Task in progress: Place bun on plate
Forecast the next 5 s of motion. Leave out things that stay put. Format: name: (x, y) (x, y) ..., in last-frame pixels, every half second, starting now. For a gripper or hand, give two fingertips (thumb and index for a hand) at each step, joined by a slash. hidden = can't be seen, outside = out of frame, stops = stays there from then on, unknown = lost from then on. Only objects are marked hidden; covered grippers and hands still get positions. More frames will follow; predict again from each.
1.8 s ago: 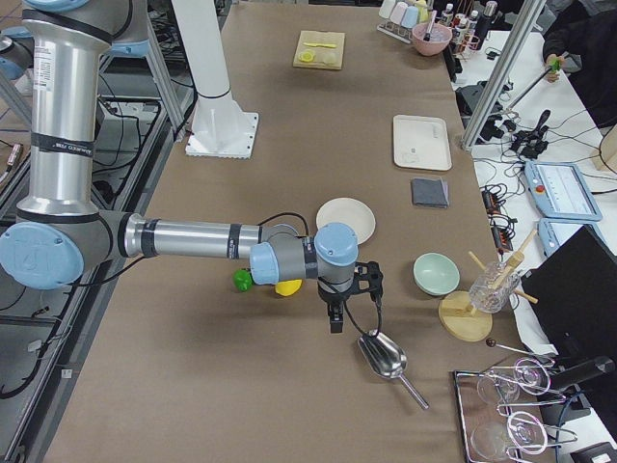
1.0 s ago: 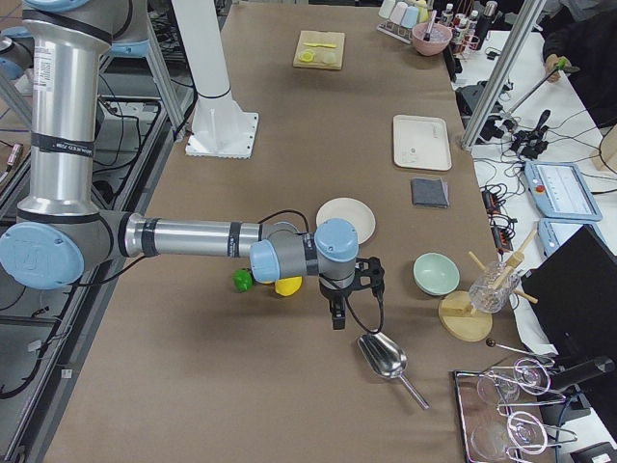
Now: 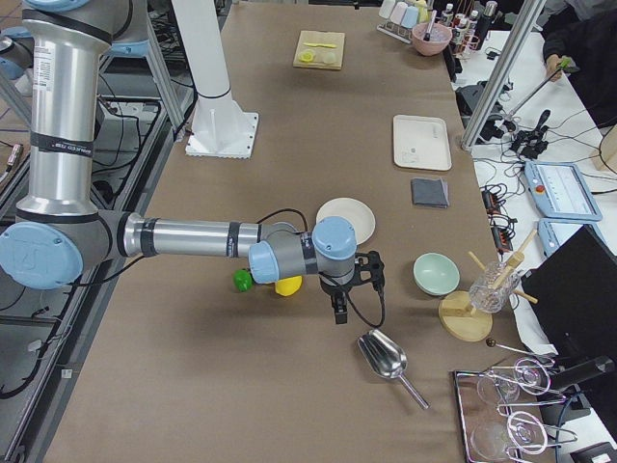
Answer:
round cream plate: (345, 221) (345, 221) (345, 221) (345, 221) (345, 221) (345, 217) (347, 203) (348, 188) (348, 170) (340, 134) (333, 126)
robot's left gripper: (363, 0)/(358, 8) (361, 2)/(357, 10) (362, 2)/(358, 10) (360, 2)/(356, 9) (358, 2)/(354, 9) (358, 2)/(354, 9) (358, 2)/(354, 9) (359, 2)/(355, 9) (358, 13)/(358, 20) (349, 30)/(350, 38) (336, 41)/(336, 49)
robot's right gripper: (336, 284)/(340, 316) (335, 283)/(339, 315) (334, 280)/(339, 311) (344, 255)/(347, 284) (355, 229)/(356, 254) (349, 231)/(349, 253) (346, 241)/(346, 249) (346, 238)/(346, 240) (347, 191)/(347, 193) (334, 152)/(334, 153) (325, 143)/(324, 144)

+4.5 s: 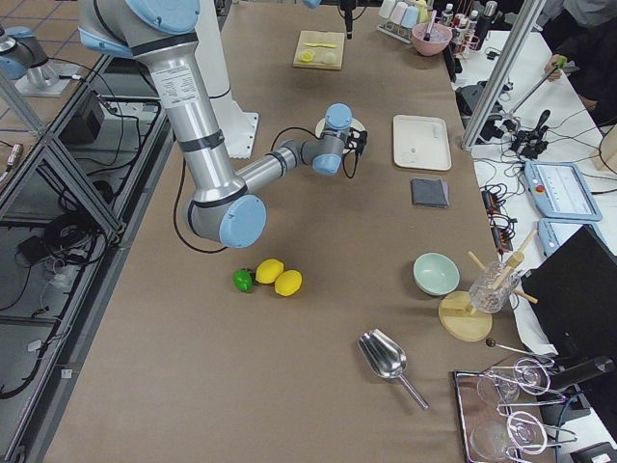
small pale bun: (330, 58) (330, 58) (330, 58) (331, 58) (338, 62) (346, 65) (343, 82) (336, 105) (330, 126) stops
robot's left gripper: (350, 30)/(350, 38) (336, 41)/(336, 49) (329, 51)/(329, 59) (328, 55)/(328, 62) (329, 58)/(329, 60) (340, 64)/(340, 66) (347, 81)/(348, 84) (335, 108)/(335, 112) (329, 127)/(330, 131) (327, 128)/(328, 135) (332, 115)/(334, 127)
robot's right gripper: (335, 152)/(335, 153) (325, 143)/(325, 144) (324, 144)/(324, 144) (326, 140)/(324, 147) (331, 133)/(325, 151) (349, 142)/(342, 163) (366, 175)/(362, 198) (367, 221)/(367, 247) (357, 250)/(359, 279) stops

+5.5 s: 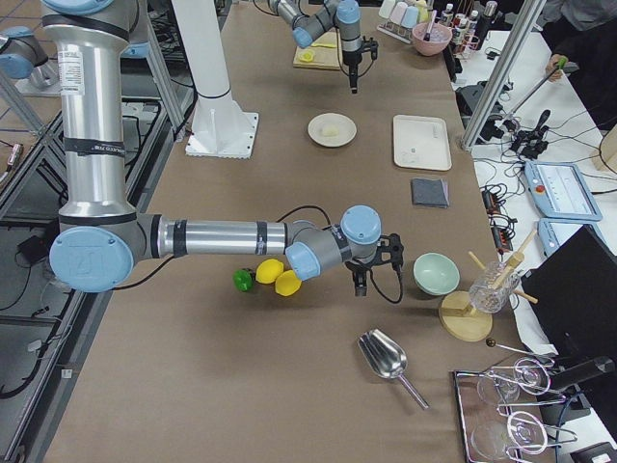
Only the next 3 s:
reacher stick with green handle: (533, 91) (533, 91) (533, 91) (534, 86) (532, 82) (528, 64) (526, 53)
human hand: (560, 64)/(558, 77) (560, 64)/(558, 77) (560, 64)/(558, 77) (564, 58)/(553, 76) (565, 57)/(556, 73) (564, 52)/(556, 66) (563, 49)/(556, 62)
robot's left gripper: (356, 79)/(355, 92) (376, 29)/(370, 41) outside/(367, 7) outside outside stops
robot's right gripper: (357, 259)/(359, 289) (357, 274)/(361, 306) (358, 277)/(362, 308) stops

